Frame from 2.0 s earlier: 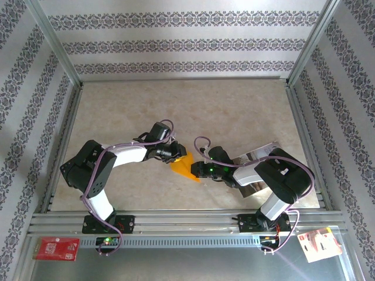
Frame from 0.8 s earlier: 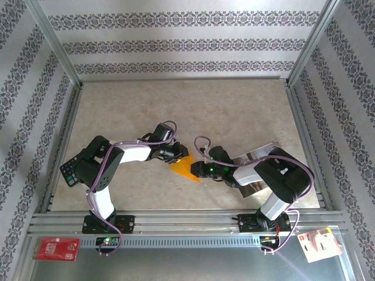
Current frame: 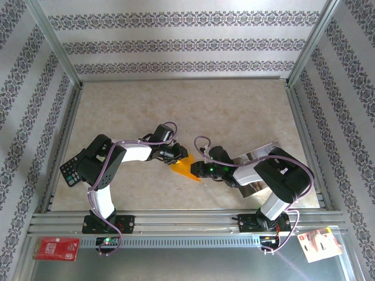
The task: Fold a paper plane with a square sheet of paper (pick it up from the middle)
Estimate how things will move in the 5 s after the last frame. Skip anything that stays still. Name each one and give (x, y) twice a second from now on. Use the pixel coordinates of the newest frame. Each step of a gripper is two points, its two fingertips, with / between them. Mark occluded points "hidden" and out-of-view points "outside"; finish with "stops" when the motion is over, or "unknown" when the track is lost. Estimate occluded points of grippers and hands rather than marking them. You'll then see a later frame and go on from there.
robot's left gripper: (185, 159)/(188, 157) (185, 159)/(188, 157) (185, 159)/(188, 157) (185, 159)/(188, 157) (185, 159)/(188, 158) (184, 158)/(187, 156) (184, 153)/(187, 151) (180, 153)/(183, 151) stops
robot's right gripper: (190, 169)/(190, 169) (189, 169)/(191, 169) (192, 170)/(194, 170) (195, 172)/(195, 172) (195, 173)/(196, 173) (195, 173)/(196, 173) (195, 173)/(196, 173) (195, 173)/(196, 173) (195, 173)/(196, 173) (194, 171)/(196, 172) (197, 176)/(199, 177)

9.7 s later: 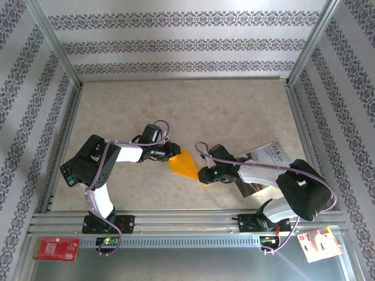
robot's right gripper: (200, 177)/(202, 177) (199, 177)/(202, 177) (198, 174)/(202, 173) (196, 176)/(198, 176) (197, 177)/(199, 176) (197, 177)/(199, 177) (198, 177)/(199, 177) (199, 177)/(200, 177) (202, 179)/(202, 179) (201, 175)/(201, 175) (191, 173)/(191, 173)

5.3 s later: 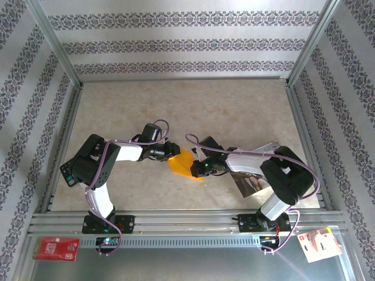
robot's left gripper: (178, 155)/(181, 153) (178, 155)/(181, 153) (178, 155)/(181, 153) (178, 155)/(181, 153) (178, 155)/(181, 153) (178, 155)/(181, 153) (178, 155)/(181, 153) (178, 155)/(181, 153) (178, 155)/(181, 153) (178, 154)/(181, 152) (177, 145)/(181, 143)
robot's right gripper: (192, 173)/(193, 173) (193, 174)/(194, 174) (197, 175)/(197, 175) (198, 176)/(198, 176) (194, 173)/(195, 173) (199, 178)/(200, 178) (198, 172)/(198, 172) stops

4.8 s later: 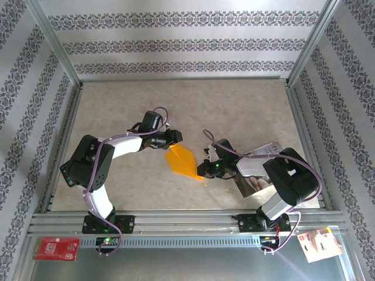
robot's left gripper: (178, 143)/(183, 140) (190, 164)/(190, 164) (194, 169)/(194, 169) (194, 171)/(194, 171) (194, 170)/(194, 170) (192, 169)/(192, 169) (184, 159)/(184, 159) (176, 151)/(176, 151) (192, 160)/(193, 159) (192, 167)/(193, 167) (190, 166)/(191, 166)

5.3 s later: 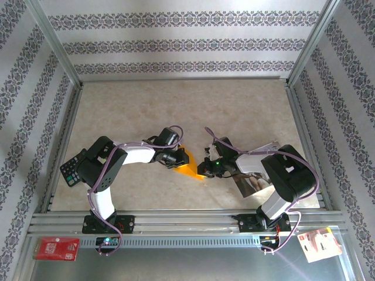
orange folded paper: (185, 163) (185, 163) (185, 163) (185, 163) (185, 163) (185, 163) (191, 157) (197, 153) (201, 155) (200, 158) (195, 160)
robot's left gripper: (187, 163)/(188, 163) (182, 158)/(183, 158) (175, 152)/(176, 151) (167, 145)/(169, 144) (166, 142)/(170, 139) (167, 143)/(171, 140) (167, 143)/(171, 140) (165, 139)/(169, 136) (155, 134)/(159, 130) (147, 136)/(151, 132) (173, 155)/(176, 153)
robot's right gripper: (197, 174)/(198, 175) (198, 174)/(198, 174) (198, 174)/(198, 174) (198, 174)/(198, 174) (194, 156)/(200, 157) (191, 160)/(196, 161) (191, 159)/(191, 159) (213, 135)/(213, 135) (206, 146)/(206, 146) (184, 158)/(188, 156) (198, 156)/(200, 156)

